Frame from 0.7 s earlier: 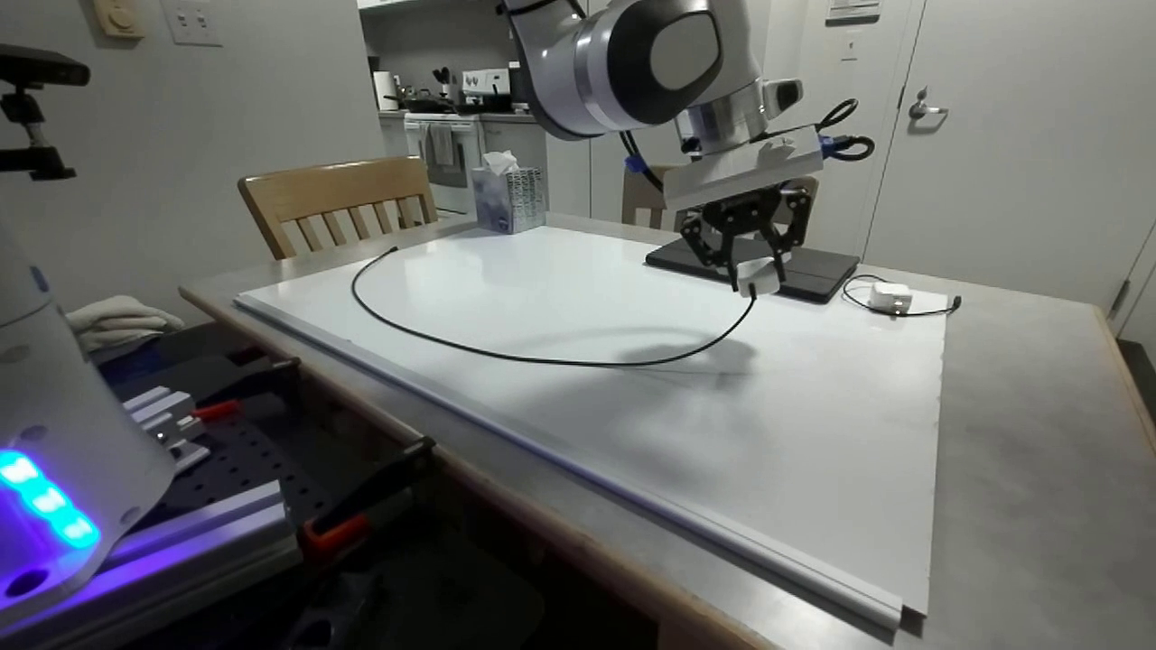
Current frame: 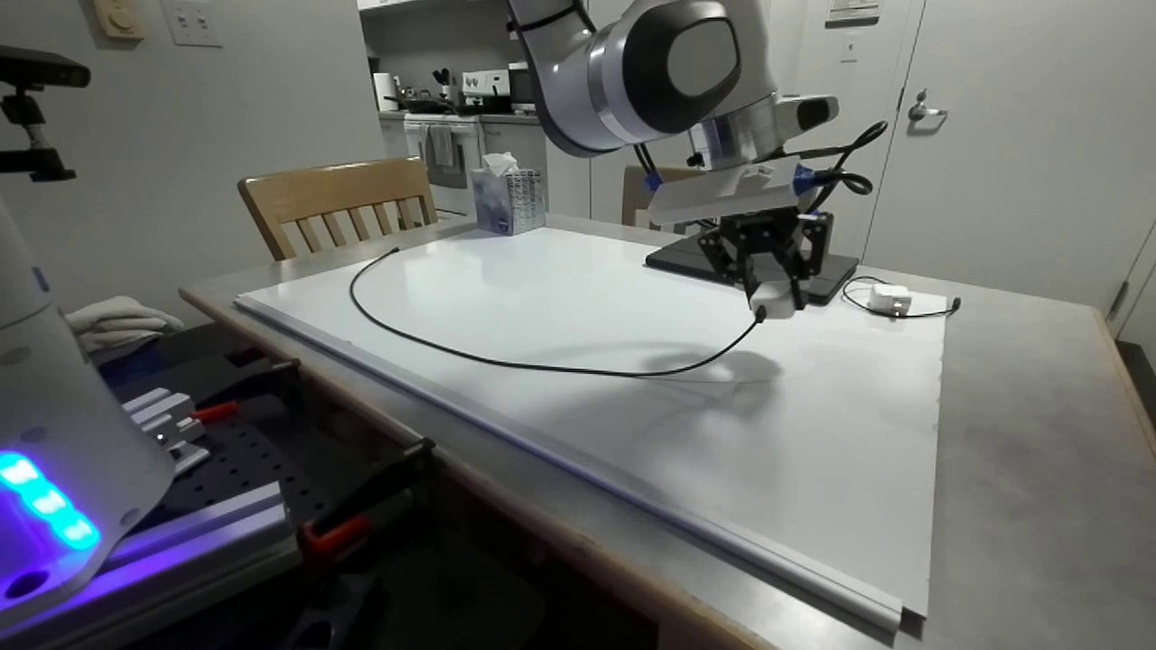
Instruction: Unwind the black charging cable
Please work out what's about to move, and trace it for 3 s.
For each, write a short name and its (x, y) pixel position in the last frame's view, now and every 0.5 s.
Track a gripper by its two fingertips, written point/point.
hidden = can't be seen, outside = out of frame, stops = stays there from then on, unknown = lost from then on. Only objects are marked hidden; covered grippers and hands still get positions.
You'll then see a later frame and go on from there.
black charging cable with white adapter: (565, 350) (574, 353) (582, 356) stops
gripper: (801, 305)/(760, 306) (821, 345)/(786, 335) (862, 379)/(837, 358) (868, 406)/(851, 381) (872, 411)/(856, 387) (865, 419)/(850, 395) (865, 422)/(841, 387)

